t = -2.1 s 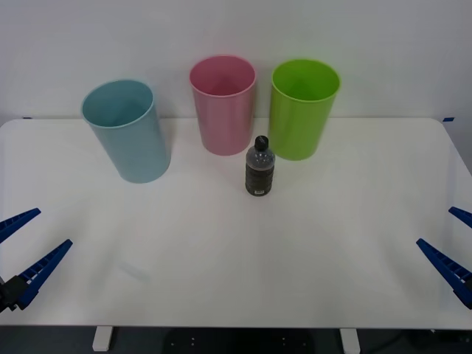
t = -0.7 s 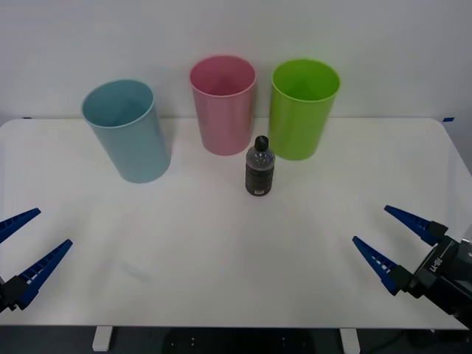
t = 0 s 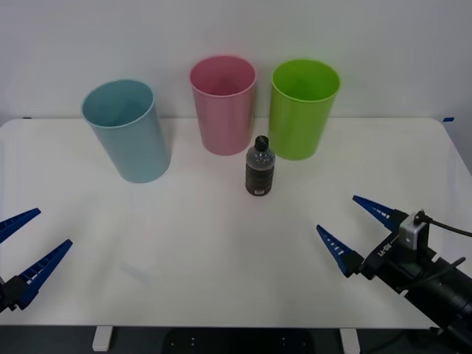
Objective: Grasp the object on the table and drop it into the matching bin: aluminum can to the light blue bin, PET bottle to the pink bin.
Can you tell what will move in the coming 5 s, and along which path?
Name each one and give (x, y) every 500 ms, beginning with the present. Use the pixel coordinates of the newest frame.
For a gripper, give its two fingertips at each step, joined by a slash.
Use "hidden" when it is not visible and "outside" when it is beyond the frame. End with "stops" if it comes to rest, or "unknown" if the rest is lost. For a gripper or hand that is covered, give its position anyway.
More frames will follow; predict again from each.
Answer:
PET bottle with black label and cap: (260, 167) (260, 167) (260, 167) (260, 167) (260, 167) (260, 167) (260, 167) (260, 167) (261, 162) (265, 153) (269, 142)
robot's right gripper: (322, 226)/(355, 200) (298, 213)/(331, 190) (283, 203)/(316, 182) (271, 198)/(303, 178) (256, 187)/(288, 169) (243, 179)/(275, 162) (239, 176)/(271, 159) (249, 170)/(261, 164) (251, 165)/(258, 161) (257, 159)/(264, 156) (258, 142)/(265, 139)

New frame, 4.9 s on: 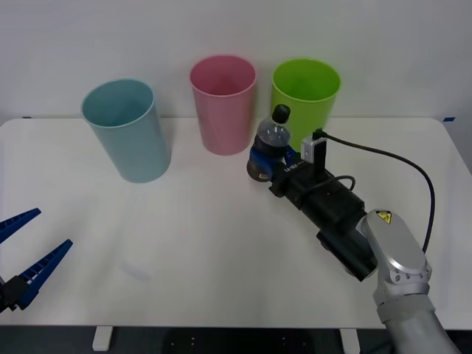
PET bottle with black label and cap: (268, 145) (270, 112) (269, 74) (260, 42) (240, 30) (228, 28) (225, 41) (223, 115) (222, 115) (219, 118) (219, 118)
robot's right gripper: (258, 145)/(265, 142) (261, 114)/(269, 111) (259, 74)/(266, 71) (247, 42)/(254, 39) (226, 31)/(234, 29) (215, 32)/(223, 30) (213, 32)/(227, 29) (199, 34)/(240, 25) (202, 36)/(243, 25) (216, 57)/(255, 42) (243, 97)/(278, 75)

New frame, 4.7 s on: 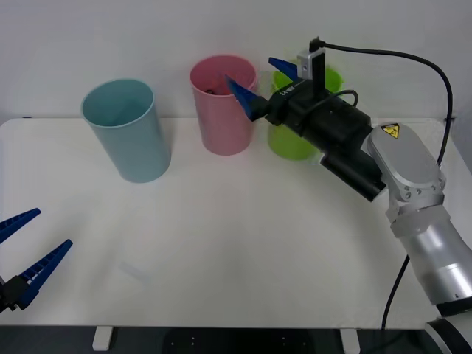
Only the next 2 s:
robot's right gripper: (227, 74)/(265, 56) (258, 116)/(292, 92) (291, 157)/(321, 126) (327, 195)/(354, 162) (349, 218)/(378, 185)

